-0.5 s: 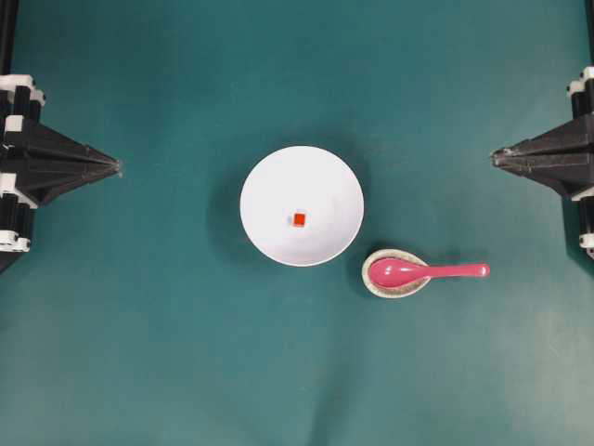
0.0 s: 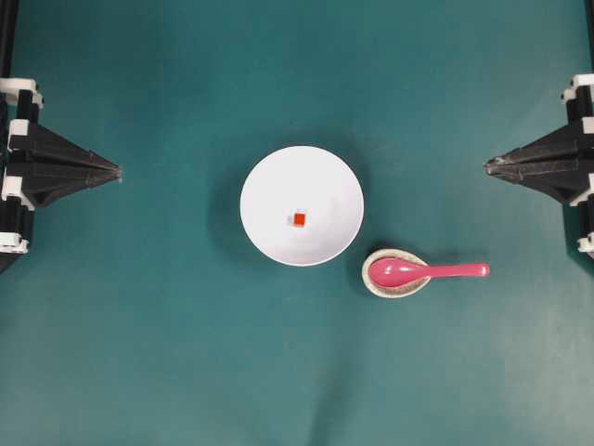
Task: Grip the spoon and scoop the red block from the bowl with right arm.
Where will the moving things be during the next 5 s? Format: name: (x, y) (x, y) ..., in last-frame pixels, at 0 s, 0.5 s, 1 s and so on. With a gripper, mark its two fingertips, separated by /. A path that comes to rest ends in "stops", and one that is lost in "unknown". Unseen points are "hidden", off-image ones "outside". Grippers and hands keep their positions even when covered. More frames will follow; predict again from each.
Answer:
pink soup spoon: (422, 272) (422, 272) (422, 272) (426, 276) (425, 275) (420, 268) (412, 265) (390, 251) (353, 211) (339, 199) (340, 205)
robot's left gripper: (102, 154)/(101, 164) (101, 153)/(100, 163) (100, 151)/(99, 161) (107, 153)/(106, 163) (114, 155)/(113, 165) stops
robot's right gripper: (499, 184)/(497, 160) (491, 228)/(479, 159) (470, 296)/(458, 242) (454, 309)/(450, 258) (455, 300)/(453, 249) (460, 288)/(458, 251) (454, 290)/(452, 256) (434, 280)/(431, 245) (392, 213)/(393, 180) (354, 208)/(355, 176) (361, 205)/(362, 174)

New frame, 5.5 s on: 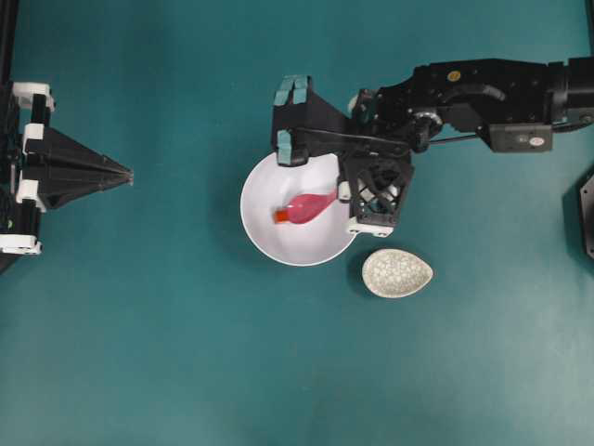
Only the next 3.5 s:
pink soup spoon: (321, 203) (301, 208) (297, 197) (294, 195) (308, 185) (319, 173) (331, 167) (339, 164)
small red block: (281, 216) (261, 207) (263, 203) (259, 199) (272, 185) (286, 171) (296, 165) (303, 161)
robot's right gripper: (342, 214)/(343, 183) (322, 222)/(323, 190) (317, 210)/(318, 178) (315, 209)/(320, 178) (335, 203)/(341, 173) (361, 191)/(366, 157) (389, 184)/(392, 148) (389, 183)/(391, 147)

